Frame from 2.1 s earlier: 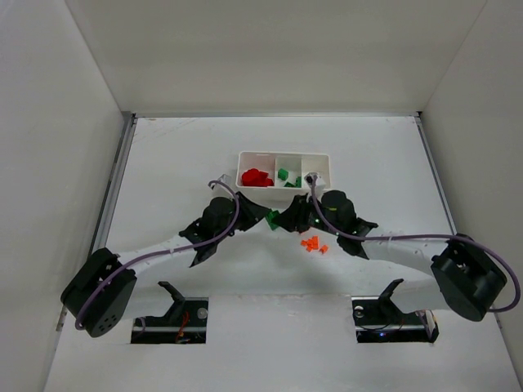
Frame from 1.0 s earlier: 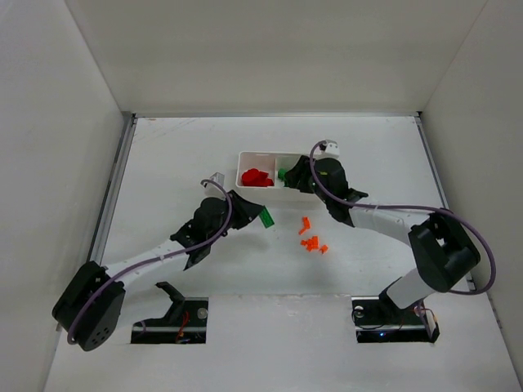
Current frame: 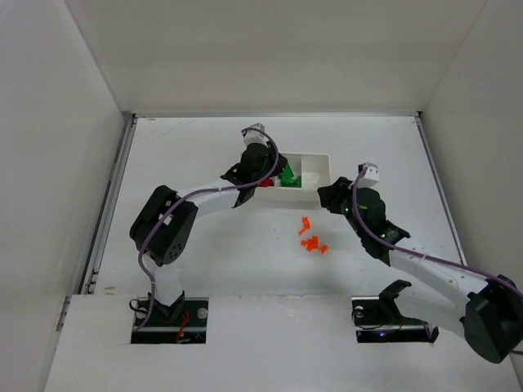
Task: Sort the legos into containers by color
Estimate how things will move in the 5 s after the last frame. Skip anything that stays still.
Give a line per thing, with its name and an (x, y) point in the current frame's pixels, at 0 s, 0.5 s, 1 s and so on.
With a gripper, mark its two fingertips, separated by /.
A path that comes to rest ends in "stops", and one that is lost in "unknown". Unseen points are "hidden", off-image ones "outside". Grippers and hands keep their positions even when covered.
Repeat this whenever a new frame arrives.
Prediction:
small orange lego: (306, 225) (306, 225) hidden hidden hidden hidden hidden (304, 185) (304, 185) (304, 185) hidden
robot's left gripper: (281, 161)/(286, 160) (278, 171)/(286, 170) (270, 216)/(278, 216) (270, 224)/(277, 225) (273, 230)/(283, 231) (282, 233)/(292, 235) (287, 232)/(298, 235) (290, 231)/(300, 234) (295, 229)/(304, 232) (301, 230)/(304, 231) (306, 194)/(309, 194)
robot's right gripper: (319, 188)/(327, 189) (319, 200)/(321, 201) (303, 220)/(313, 220) (303, 220)/(312, 220) (305, 220)/(308, 220) (306, 200)/(309, 200) (311, 176)/(314, 176) (312, 170)/(320, 170) (322, 200)/(327, 201) (318, 229)/(329, 232) (320, 238)/(331, 241)

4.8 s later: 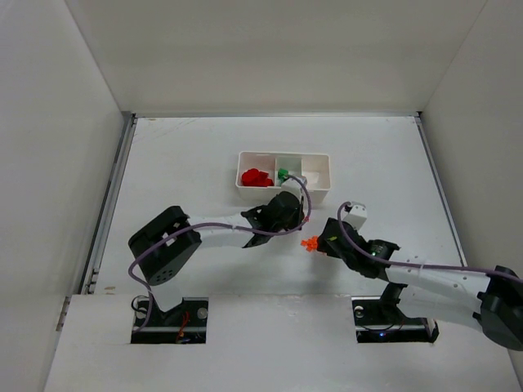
small orange lego: (324, 248) hidden hidden hidden hidden (310, 171) (310, 171) (310, 171) (310, 171) (310, 171) hidden
robot's left gripper: (300, 214)/(304, 215) (311, 170)/(316, 171) (301, 176)/(309, 177) (276, 223)/(285, 225) (288, 235)/(298, 238) (300, 235)/(309, 239) (309, 234)/(317, 238) (308, 237)/(314, 240) (308, 239)/(312, 241) (301, 215)/(306, 217) (307, 176)/(311, 176)
robot's right gripper: (318, 239)/(330, 242) (320, 242)/(332, 245) (319, 245)/(329, 247) (321, 244)/(325, 245) (321, 182)/(325, 183) (314, 166)/(325, 168) (324, 192)/(330, 194) (329, 206)/(336, 208) (325, 214)/(333, 216) (319, 227)/(326, 228) (313, 236)/(322, 237)

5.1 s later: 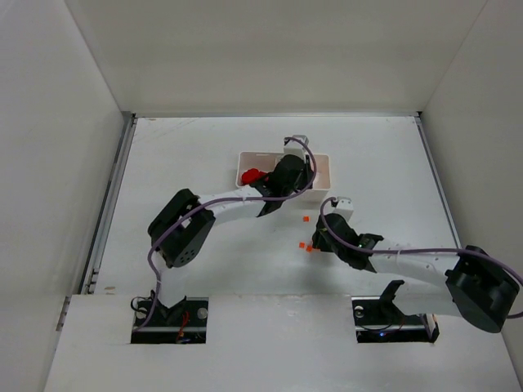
small orange lego: (306, 219) (306, 219) (306, 219) (306, 219) hidden hidden hidden hidden (314, 175) stops
robot's left gripper: (309, 173)/(313, 174) (299, 175)/(309, 176) (283, 207)/(293, 208) (293, 217)/(302, 219) (303, 213)/(312, 215) (305, 214)/(309, 215) (310, 189)/(315, 190) (305, 172)/(316, 173) (290, 211)/(300, 213) (278, 231)/(288, 233) (285, 242)/(295, 246)
robot's right gripper: (313, 237)/(322, 238) (314, 237)/(318, 238) (317, 204)/(320, 205) (315, 172)/(325, 174) (327, 206)/(336, 208) (324, 215)/(333, 217) (323, 221)/(330, 222) (314, 239)/(322, 239) (314, 244)/(324, 245) (313, 247)/(320, 248) (315, 243)/(318, 243)

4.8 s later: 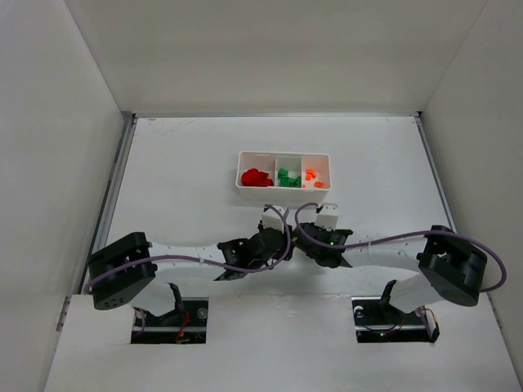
small orange lego: hidden (308, 247) hidden hidden hidden hidden hidden hidden (306, 180) stops
robot's left gripper: (284, 238)/(295, 241) (286, 248)/(296, 252) (299, 255)/(308, 259) (304, 251)/(313, 255) (308, 247)/(313, 249) (307, 244)/(311, 246) (310, 189)/(315, 190) (300, 178)/(313, 180) (258, 191)/(271, 191) (238, 205)/(251, 203) (229, 208)/(246, 206)
robot's right gripper: (314, 245)/(317, 246) (320, 220)/(323, 220) (312, 176)/(319, 177) (317, 182)/(327, 184) (323, 195)/(332, 197) (330, 208)/(337, 210) (326, 225)/(330, 226) (314, 240)/(319, 241) (298, 245)/(306, 245) (295, 244)/(301, 244) (300, 243)/(303, 243)

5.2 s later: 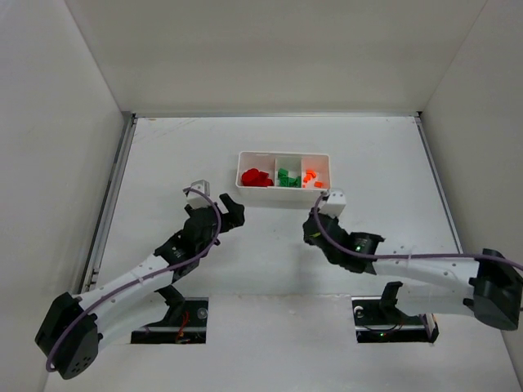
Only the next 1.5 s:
robot's left gripper: (218, 210)/(242, 205) (211, 219)/(238, 212) (209, 223)/(236, 216) (199, 228)/(225, 219)
robot's right gripper: (306, 223)/(309, 223) (318, 178)/(321, 178) (320, 170)/(332, 173) (341, 196)/(365, 206)

